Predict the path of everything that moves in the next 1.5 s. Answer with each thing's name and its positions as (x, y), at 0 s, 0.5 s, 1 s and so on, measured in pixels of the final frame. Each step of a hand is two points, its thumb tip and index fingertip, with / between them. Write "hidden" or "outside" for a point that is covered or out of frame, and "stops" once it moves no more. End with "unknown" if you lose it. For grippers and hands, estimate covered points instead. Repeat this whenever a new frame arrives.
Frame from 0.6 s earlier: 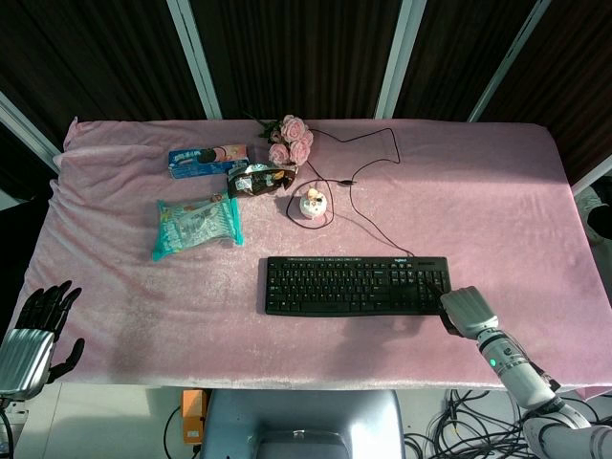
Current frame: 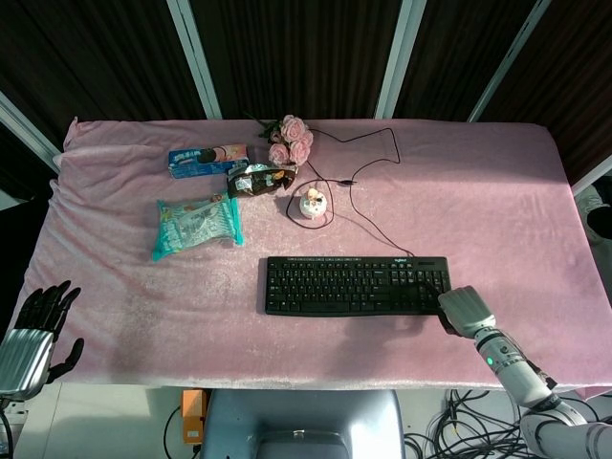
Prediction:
right robot hand: (441, 310)/(425, 282) (445, 308)/(429, 277) (466, 318)/(453, 277) (490, 338)/(481, 289)

